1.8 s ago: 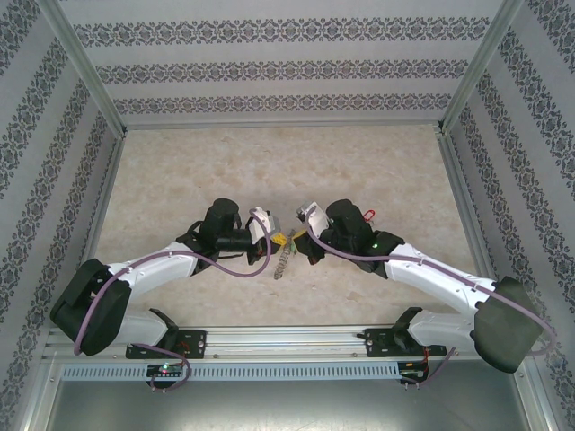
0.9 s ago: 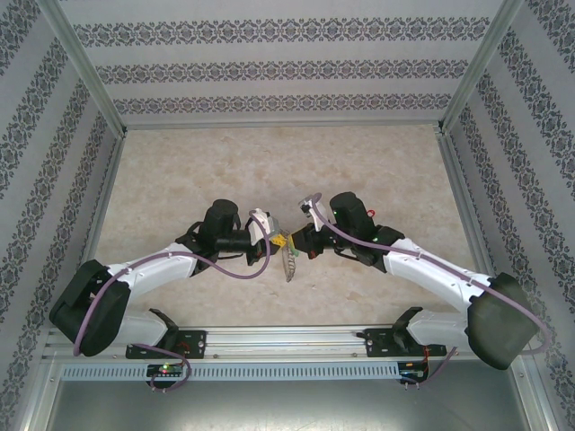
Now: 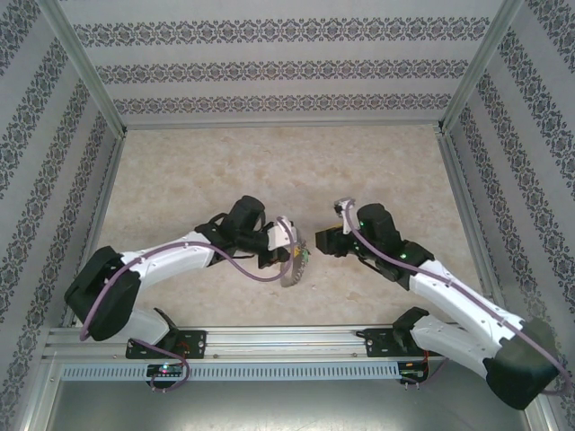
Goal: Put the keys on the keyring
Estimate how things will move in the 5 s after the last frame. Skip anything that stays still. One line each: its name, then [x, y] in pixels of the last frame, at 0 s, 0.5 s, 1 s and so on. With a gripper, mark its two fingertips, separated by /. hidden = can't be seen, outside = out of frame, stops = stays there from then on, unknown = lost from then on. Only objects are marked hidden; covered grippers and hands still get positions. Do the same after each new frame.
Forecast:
metal keyring plate with small rings: [294, 259] [294, 274] [295, 281] [294, 279] [293, 279] [291, 280] [289, 282] [289, 282] [289, 282] [290, 279] [291, 270]
key with green tag: [305, 255] [319, 276] [327, 289] [326, 289] [325, 289] stops
robot's left gripper: [297, 253]/[297, 253] [311, 280]/[311, 280] [305, 270]/[307, 281] [268, 257]/[284, 266] [260, 269]/[279, 269] [266, 269]/[283, 267] [267, 269]/[283, 266] [267, 265]/[284, 263] [252, 258]/[271, 255] [246, 256]/[265, 253] [246, 259]/[266, 257]
robot's right gripper: [315, 235]/[327, 231] [339, 244]/[351, 247] [329, 254]/[341, 258] [305, 259]/[317, 260] [299, 259]/[310, 258] [297, 264]/[305, 264] [296, 264]/[301, 264] [300, 260]/[307, 259] [285, 259]/[299, 249] [286, 266]/[298, 252] [301, 249]/[313, 244]

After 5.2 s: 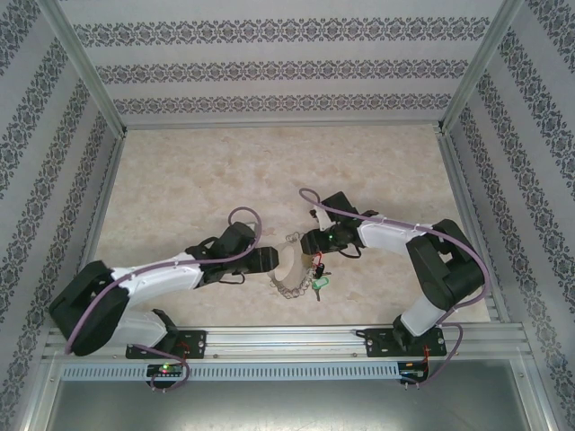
metal keyring plate with small rings: [291, 266] [291, 266] [289, 266] [289, 253] [288, 235] [283, 214] [274, 199] [267, 197] [269, 193] stops
key with green tag: [320, 286] [320, 286] [318, 286] hidden hidden hidden hidden [270, 226] [274, 224] stops
black key with red tag: [319, 267] [319, 267] [318, 267] [315, 261] [313, 252] [306, 234] [288, 221] [278, 221] [282, 218] [286, 215] [287, 213]
robot's left gripper: [257, 260]/[275, 259] [269, 259]/[286, 257] [270, 259]/[284, 258] [264, 245]/[281, 243] [266, 225]/[278, 223] [280, 210]/[280, 210] [266, 182]/[266, 182] [266, 186]/[266, 186] [266, 183]/[266, 183] stops
robot's right gripper: [305, 248]/[318, 246] [303, 249]/[313, 250] [301, 251]/[305, 252] [301, 240]/[302, 240] [303, 220]/[304, 220] [304, 206]/[306, 205] [326, 204]/[342, 193] [295, 232]/[297, 227] [275, 235]/[277, 230] [262, 240]/[266, 231] [269, 227]/[274, 220]

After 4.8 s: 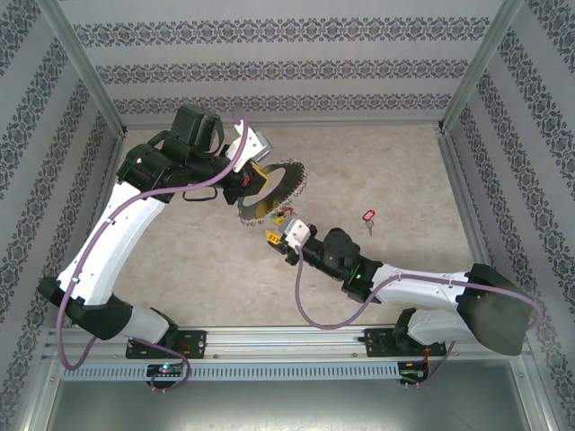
robot's right gripper: [267, 231]/[273, 222] [273, 225]/[276, 220] [276, 221]/[277, 219] [275, 222]/[276, 219] [273, 218]/[276, 215] [275, 219]/[278, 215] [275, 219]/[278, 215] [272, 219]/[275, 215] [272, 215]/[275, 212] [274, 213]/[275, 212] [280, 217]/[280, 217]

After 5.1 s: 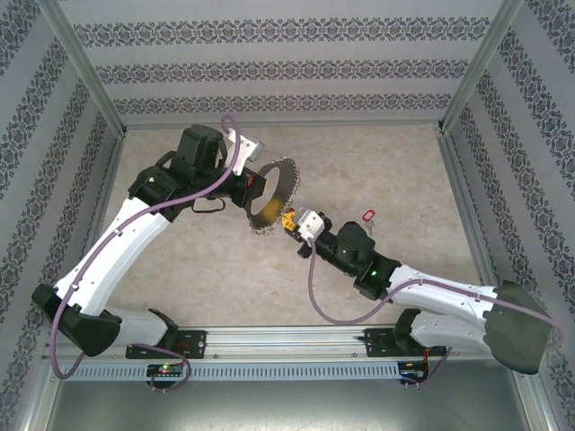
metal keyring plate with small rings: [273, 195] [276, 218] [275, 234] [278, 239] [294, 250] [287, 258] [291, 266] [293, 266] [292, 269] stops
robot's left gripper: [267, 183]/[267, 183] [260, 207]/[263, 207] [261, 230]/[267, 229] [255, 242]/[266, 240] [239, 234]/[252, 233] [230, 230]/[243, 231] [249, 232]/[257, 242] [257, 239]/[262, 250] [264, 238]/[267, 250] [273, 249]/[275, 260] [280, 258]/[281, 267]
robot's right gripper: [283, 218]/[284, 218] [294, 235]/[294, 235] [297, 240]/[297, 239] [294, 236]/[294, 236] [297, 238]/[297, 237] [288, 239]/[288, 239] [291, 247]/[291, 246] [292, 254]/[292, 253] [292, 257]/[292, 257] [287, 261]/[287, 261] [288, 262]/[288, 262]

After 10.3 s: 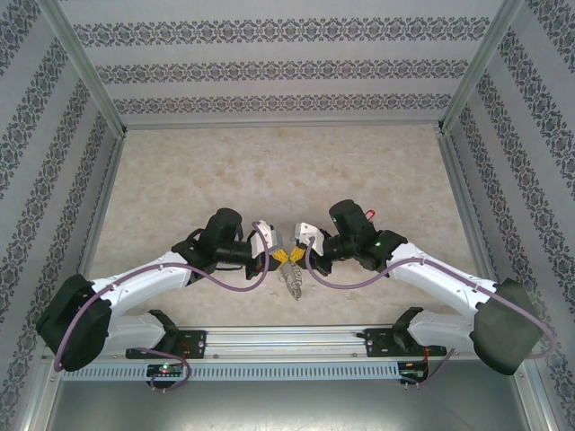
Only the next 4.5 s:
metal keyring plate with small rings: [291, 271] [289, 265] [288, 262] [288, 260] [288, 260] stops
robot's left gripper: [287, 260]/[287, 260] [285, 250]/[285, 250] [284, 247]/[284, 247] [283, 245]/[283, 245] [282, 245]/[282, 245] stops
robot's right gripper: [292, 259]/[292, 257] [326, 223]/[343, 209] [373, 219]/[388, 224] [367, 212]/[375, 214] [363, 213]/[371, 216] [362, 218]/[367, 219] [363, 218]/[363, 218] [357, 217]/[361, 218] [366, 199]/[381, 202] [361, 202]/[371, 205]

